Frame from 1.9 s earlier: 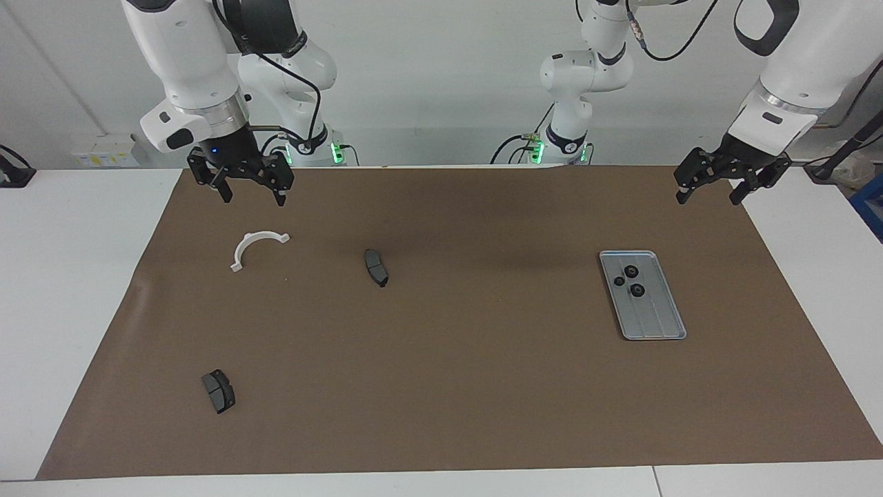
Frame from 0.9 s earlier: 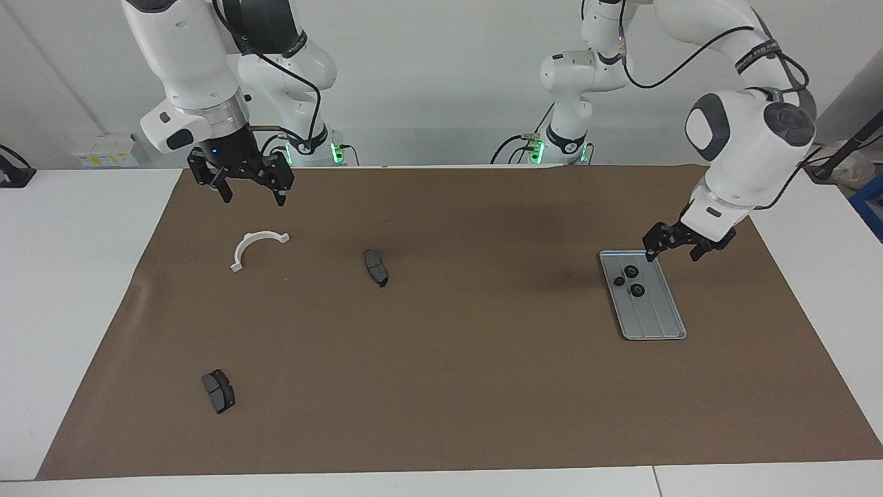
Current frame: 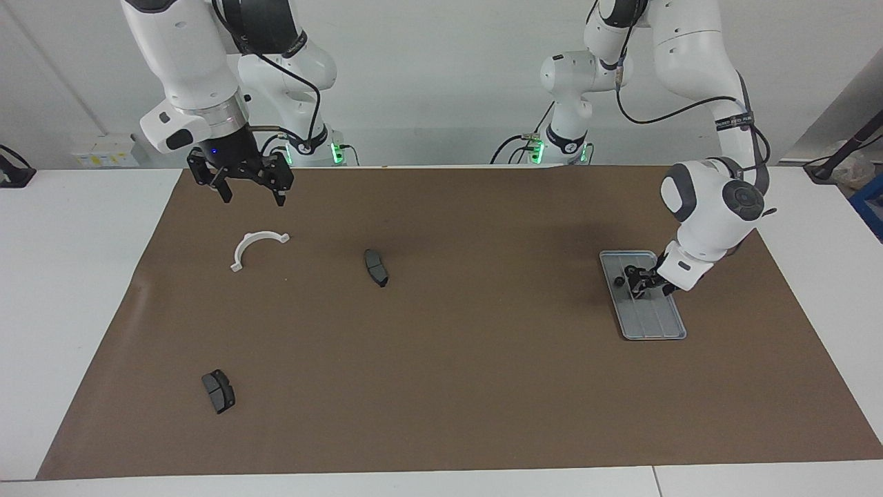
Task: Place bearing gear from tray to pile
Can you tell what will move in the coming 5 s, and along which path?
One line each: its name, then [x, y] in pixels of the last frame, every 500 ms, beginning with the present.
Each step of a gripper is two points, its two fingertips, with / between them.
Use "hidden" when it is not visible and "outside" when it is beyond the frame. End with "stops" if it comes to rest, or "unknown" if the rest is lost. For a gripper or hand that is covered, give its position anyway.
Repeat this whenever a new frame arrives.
black bearing gear: [637, 290] [637, 290] [637, 290] [637, 290] [637, 290] [637, 290] [637, 290] [637, 290] [636, 293] [578, 304] [486, 285]
robot's left gripper: [637, 296]/[666, 293] [636, 299]/[658, 297] [635, 301]/[654, 300] [635, 302]/[648, 300] [635, 302]/[647, 301] [633, 300]/[653, 298] [631, 292]/[647, 291] [631, 290]/[644, 289] [635, 298]/[648, 296] [554, 307]/[566, 303] [478, 287]/[493, 283]

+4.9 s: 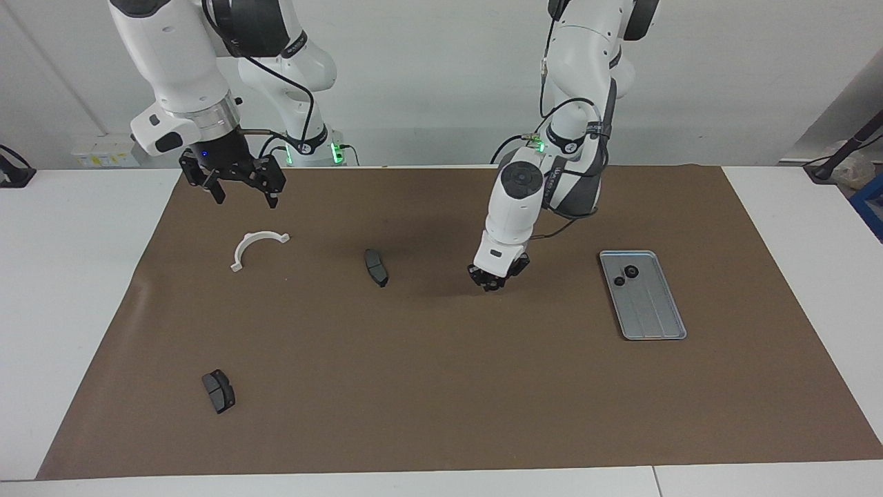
black bearing gear: [487, 284] [483, 289] [483, 289] [483, 289] [483, 289] [483, 289] [483, 289] [482, 289] [475, 291] [437, 294] [385, 292]
robot's left gripper: [485, 289]/[498, 285] [472, 288]/[505, 279] [574, 307]/[602, 298] [608, 297]/[634, 290] [613, 286]/[636, 279] [613, 285]/[632, 279] [615, 282]/[630, 278] [611, 283]/[624, 279] [613, 282]/[624, 279] [615, 282]/[623, 279] [620, 287]/[628, 284]
robot's right gripper: [224, 200]/[272, 204] [235, 206]/[283, 210] [299, 223]/[345, 225] [391, 257]/[432, 258] [442, 268]/[480, 273] [461, 280]/[497, 287] [467, 287]/[494, 292] [471, 288]/[495, 291] [474, 289]/[487, 291] [423, 298]/[437, 300] [364, 290]/[378, 292]

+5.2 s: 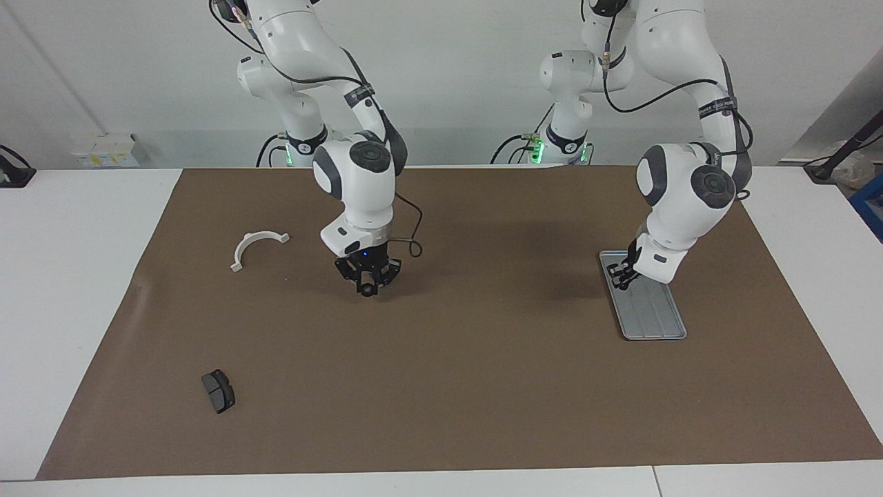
black bearing gear: [367, 290] [322, 293] [291, 295] [281, 297] stops
small black bearing gear: [620, 283] [525, 270] [480, 277] [477, 287] [477, 287] [477, 287] [477, 287] [477, 287] [476, 288] [453, 300] [376, 301]
black bearing gear: hidden [632, 269] [632, 269] [632, 269] [632, 269] [632, 269] [632, 269] [630, 270] [629, 271] [627, 274] [603, 281]
robot's left gripper: [600, 282]/[609, 280] [486, 265]/[495, 262] [470, 281]/[487, 275] [504, 292]/[530, 281] [605, 283]/[632, 276] [621, 275]/[646, 272] [618, 274]/[641, 272] [624, 274]/[644, 272] [625, 274]/[641, 273] [627, 277]/[640, 276] [591, 282]/[604, 280]
robot's right gripper: [349, 290]/[364, 291] [300, 295]/[315, 294] [272, 297]/[288, 294] [269, 296]/[305, 291] [342, 285]/[377, 287] [432, 275]/[466, 280] [455, 287]/[487, 293] [467, 285]/[491, 289] [472, 290]/[481, 291] [450, 303]/[459, 305] [364, 299]/[373, 300]

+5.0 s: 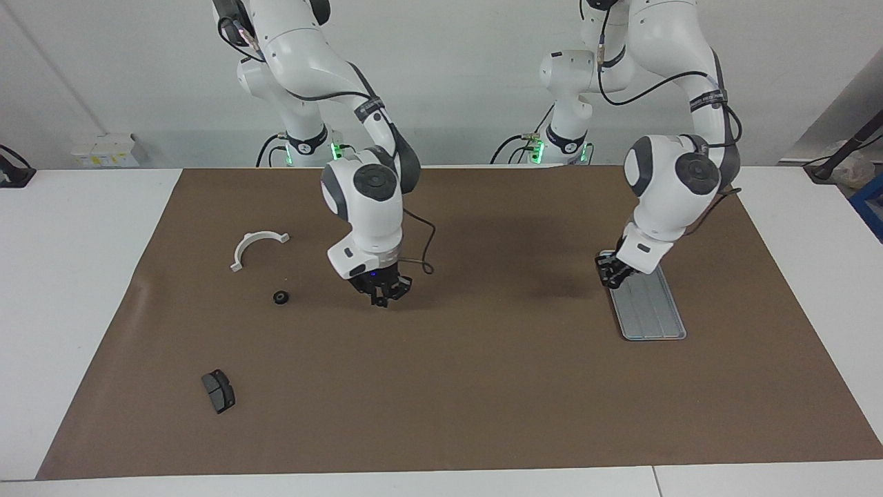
small black bearing gear: [379, 302] [343, 293] [319, 298] stops
black bearing gear: [610, 282] [542, 275] [500, 290] stops
robot's left gripper: [601, 283]/[614, 281] [515, 275]/[528, 272] [491, 287]/[513, 281] [527, 291]/[553, 282] [623, 277]/[652, 270] [649, 234]/[687, 228] [654, 211]/[699, 207] [655, 213]/[700, 209] [665, 211]/[710, 206] stops
robot's right gripper: [371, 301]/[381, 302] [325, 294]/[335, 295] [306, 295]/[328, 299] [318, 291]/[355, 297] [405, 276]/[441, 284] [452, 279]/[488, 290] [470, 278]/[504, 286] [482, 284]/[505, 288] [488, 288]/[509, 292] stops

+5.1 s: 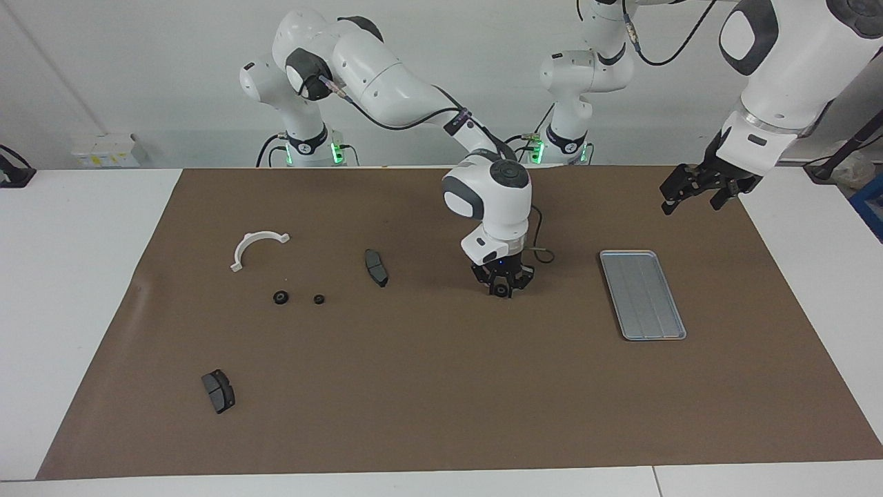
black bearing gear: [501, 290] [501, 290] [494, 294] [464, 307] [354, 326] [325, 330] [276, 338] stops
robot's right gripper: [492, 292]/[509, 295] [494, 293]/[507, 295] [490, 296]/[504, 299] [424, 324]/[439, 326] [330, 332]/[345, 333] [278, 339]/[293, 340] [249, 342]/[285, 343] [226, 300]/[273, 304] [221, 218]/[272, 223] [219, 196]/[270, 202] [222, 197]/[272, 203]

